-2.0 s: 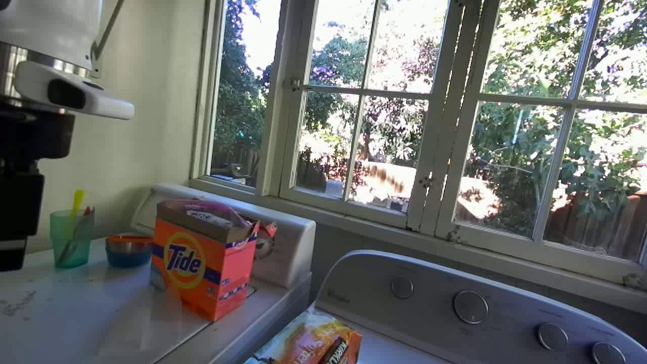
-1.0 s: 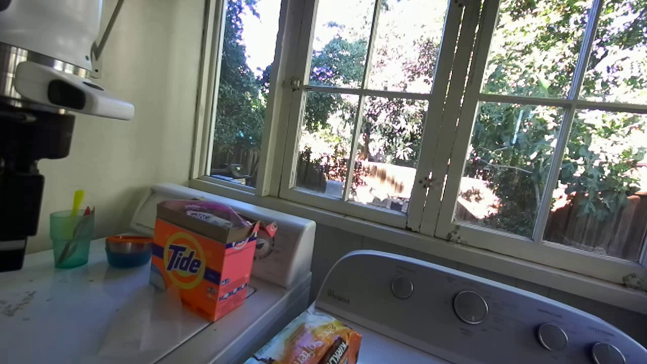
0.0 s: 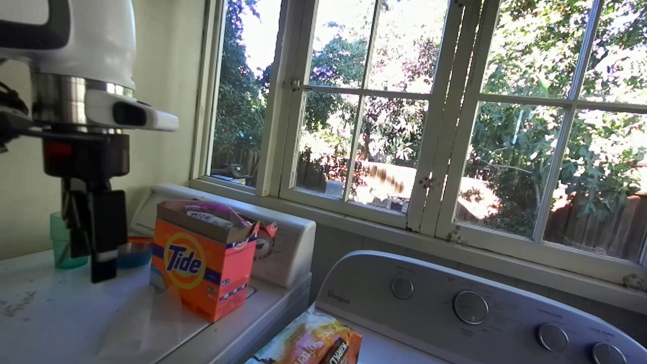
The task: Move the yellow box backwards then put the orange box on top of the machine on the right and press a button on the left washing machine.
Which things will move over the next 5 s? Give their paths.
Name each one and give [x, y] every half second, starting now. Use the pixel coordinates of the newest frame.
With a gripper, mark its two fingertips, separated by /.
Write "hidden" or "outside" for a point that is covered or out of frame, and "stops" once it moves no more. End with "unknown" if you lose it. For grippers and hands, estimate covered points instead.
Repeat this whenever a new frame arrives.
yellow fabric softener box: [308, 357] [308, 357] [308, 357] [308, 357] [308, 357] [308, 357] [313, 358] [326, 355] [347, 349] [357, 342] [353, 334]
gripper: [102, 278]/[80, 256] [186, 325]/[151, 302] [230, 328]/[189, 312] [302, 354]/[267, 334] [315, 347]/[284, 327] [319, 352]/[285, 336] [309, 346]/[289, 340] [300, 338]/[297, 337] [335, 327]/[334, 327] [334, 318]/[333, 319] [334, 290]/[333, 291]

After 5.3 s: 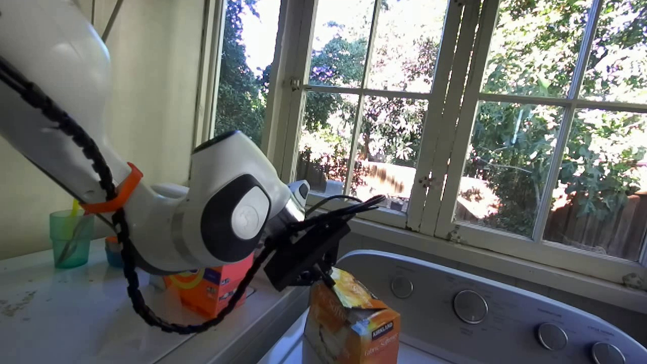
gripper: [331, 283]/[330, 284] [331, 284]/[330, 285] [334, 268]/[334, 269] [331, 262]/[326, 274] [308, 243]/[287, 273] [304, 237]/[267, 265] [312, 218]/[270, 241] [284, 195]/[247, 219] [271, 194]/[237, 218] [218, 180]/[189, 199] [193, 194]/[165, 212]

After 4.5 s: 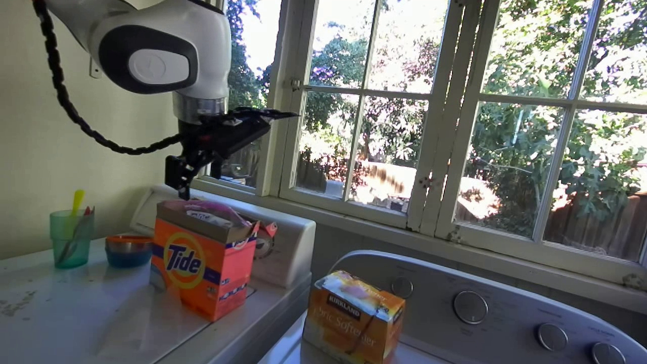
orange Tide box: [202, 259] [202, 259] [202, 259] [202, 259] [202, 259] [202, 259] [203, 259] [209, 257] [190, 264] [166, 274] [141, 283]
gripper: [215, 180]/[187, 200] [192, 195]/[165, 213] [194, 203]/[160, 220] [198, 212]/[161, 227] [196, 222]/[159, 232] [209, 227]/[176, 237] [201, 237]/[184, 243] [193, 242]/[191, 242] [193, 242]/[192, 242] [190, 239]/[188, 239] [142, 237]/[140, 237]

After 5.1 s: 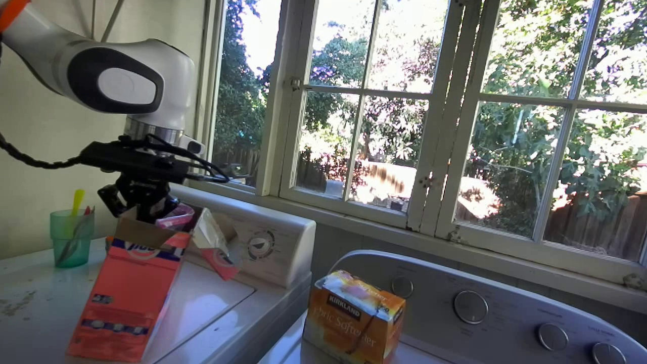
orange Tide box: [137, 284] [145, 302] [152, 320] [183, 343] [227, 349] [265, 353] [303, 356] [324, 355] [338, 352] stops
gripper: [135, 240]/[133, 240] [119, 253]/[117, 253] [145, 277]/[143, 276] [170, 294]/[169, 292] [220, 301]/[219, 299] [250, 297]/[249, 296] [266, 335]/[264, 334] [296, 335]/[289, 335] [294, 322]/[249, 319] [273, 239]/[219, 230] [196, 204]/[169, 182]

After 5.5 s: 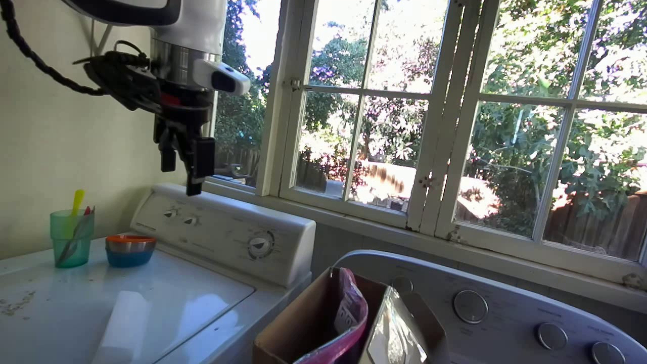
gripper: [195, 195]/[170, 174] [216, 172]/[185, 161] [216, 195]/[187, 184] [217, 196]/[188, 185] [220, 215]/[194, 206] [229, 222]/[206, 214] [232, 225]/[209, 219] [233, 228]/[213, 222] [231, 229]/[217, 225] [227, 228]/[219, 226] [219, 225]/[219, 225]

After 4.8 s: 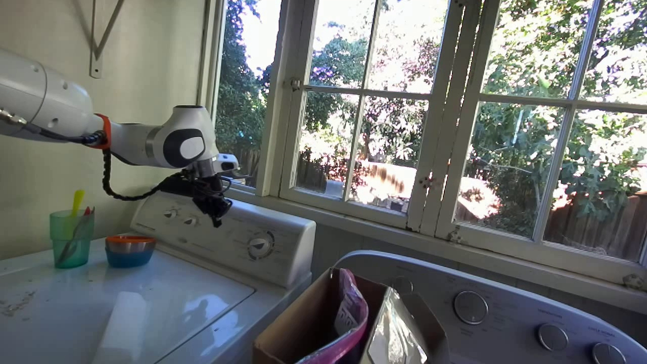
gripper: [220, 226]/[219, 226] [219, 228]/[218, 228] [220, 236]/[220, 236] [219, 241]/[219, 241] [222, 242]/[222, 242] [231, 240]/[231, 240] stops

